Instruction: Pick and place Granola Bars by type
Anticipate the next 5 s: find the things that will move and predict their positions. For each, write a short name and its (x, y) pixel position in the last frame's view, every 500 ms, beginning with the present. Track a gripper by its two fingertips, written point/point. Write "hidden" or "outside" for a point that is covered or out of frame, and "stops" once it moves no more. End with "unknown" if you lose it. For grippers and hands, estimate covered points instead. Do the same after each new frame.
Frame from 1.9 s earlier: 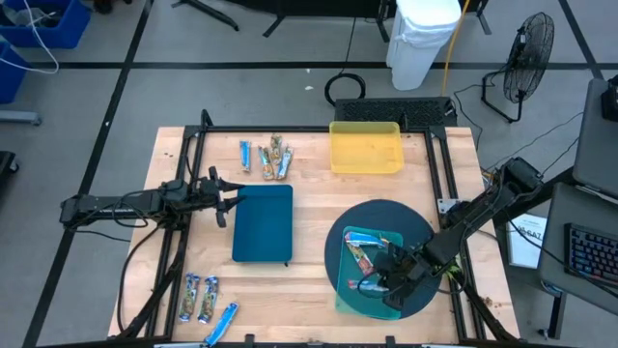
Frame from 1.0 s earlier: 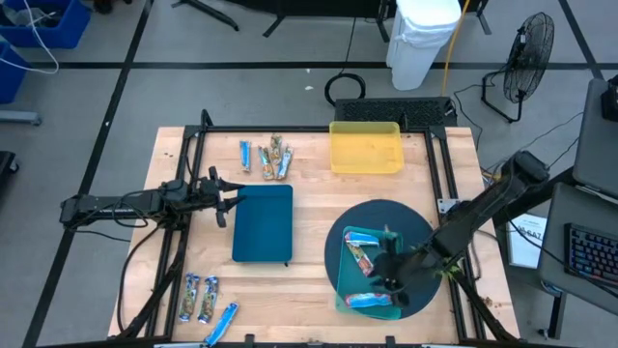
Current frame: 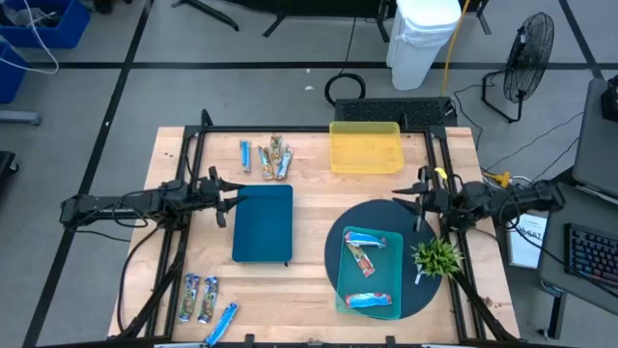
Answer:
brown and blue granola bar: (189, 297) (189, 297) (189, 297) (189, 297) (189, 297) (189, 297) (189, 297) (195, 294) (208, 288) (222, 281) (238, 227)
robot's left gripper: (246, 186)/(248, 196) (245, 185)/(247, 194) (246, 186)/(247, 194) (248, 208)/(247, 216) (221, 268)/(229, 274) (193, 294)/(204, 296) (186, 288)/(196, 290) (187, 286)/(197, 289) (194, 284)/(195, 284) (206, 267)/(206, 267) (240, 224)/(240, 224)
robot's right gripper: (396, 194)/(397, 189) (391, 181)/(392, 177) stops

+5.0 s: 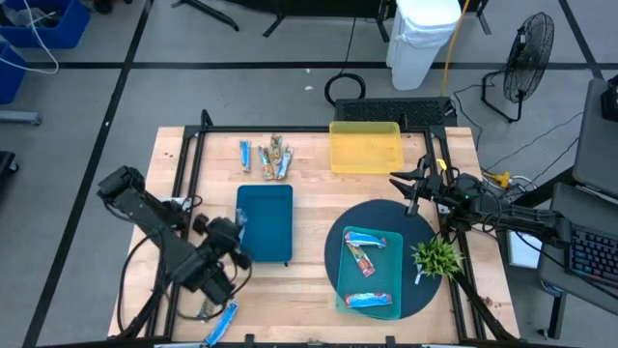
brown and blue granola bar: (238, 227) (237, 210) (241, 202) (246, 194) (252, 188) (251, 186) (249, 192) (252, 203) (254, 210) stops
robot's left gripper: (240, 224)/(240, 224) (239, 207)/(239, 207) (245, 206)/(245, 206) (245, 192)/(245, 192) (252, 186)/(252, 186) (253, 179)/(253, 179) (256, 187)/(256, 188) (258, 201)/(258, 201) (256, 204)/(259, 208) (257, 203)/(261, 209) (240, 243)/(244, 247)

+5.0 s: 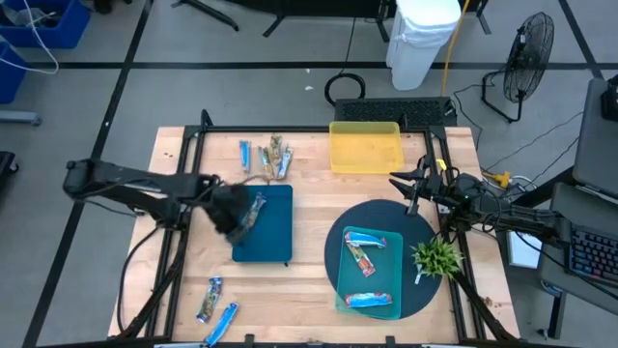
brown and blue granola bar: (210, 300) (210, 300) (210, 300) (210, 300) (210, 301) (210, 299) (230, 269) (249, 235) (262, 212) (274, 200) (276, 202)
robot's left gripper: (240, 243)/(244, 247) (220, 283)/(226, 285) (200, 294)/(208, 296) (213, 285)/(220, 287) (213, 285)/(220, 287) (216, 283)/(216, 284) (228, 274)/(228, 275) (252, 230)/(252, 231) (274, 210)/(274, 210) (278, 190)/(278, 191) (285, 200)/(285, 201)

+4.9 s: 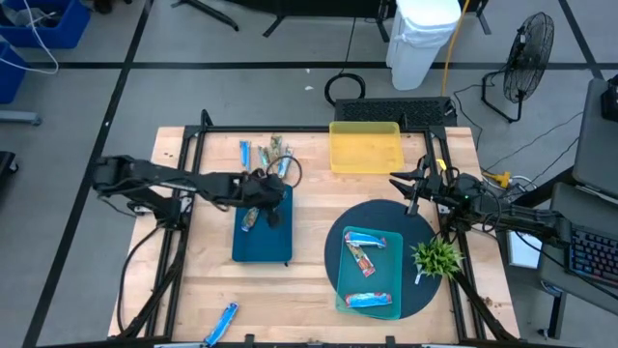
bright blue granola bar: (221, 325) (221, 325) (221, 325) (221, 325) (221, 325) (221, 325) (222, 325) (222, 325) (222, 318) (221, 306) (220, 298)
robot's left gripper: (284, 197)/(284, 198) (283, 201)/(284, 205) (284, 217)/(286, 223) (268, 288)/(270, 292) (237, 320)/(237, 320) (237, 310)/(237, 310) (222, 335)/(222, 335) (222, 324)/(223, 324) (229, 331)/(230, 332) (222, 306)/(223, 306) (226, 288)/(228, 289)

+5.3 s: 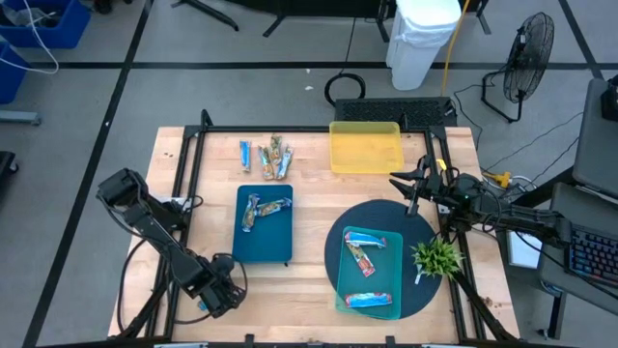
bright blue granola bar: (218, 296) (216, 295) (216, 295) (216, 294) (215, 294) (216, 293) (216, 292) (224, 278) (237, 255) (251, 236) (272, 234)
robot's left gripper: (220, 290)/(227, 294) (219, 283)/(227, 288) (219, 278)/(228, 282) (222, 280)/(231, 284) (222, 280)/(231, 284) (222, 279)/(231, 283) (226, 280)/(228, 280) (232, 278)/(232, 278) (236, 263)/(237, 263) (258, 215)/(259, 215) (270, 212)/(270, 213)

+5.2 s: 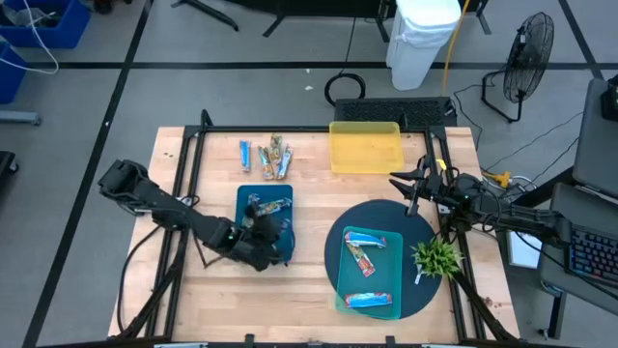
robot's left gripper: (287, 223)/(287, 224) (280, 223)/(280, 224) (277, 224)/(281, 230) (283, 225)/(286, 233) (258, 207)/(259, 215) (248, 205)/(248, 214) (241, 208)/(240, 218) (243, 203)/(243, 213) stops
robot's right gripper: (389, 180)/(391, 175) (389, 180)/(391, 175) (389, 180)/(390, 176) (389, 180)/(390, 176) (389, 180)/(390, 176) (389, 180)/(390, 176) (389, 180)/(390, 176) (389, 180)/(390, 176) (395, 175)/(396, 170) (398, 165)/(399, 162) (360, 144)/(362, 140)

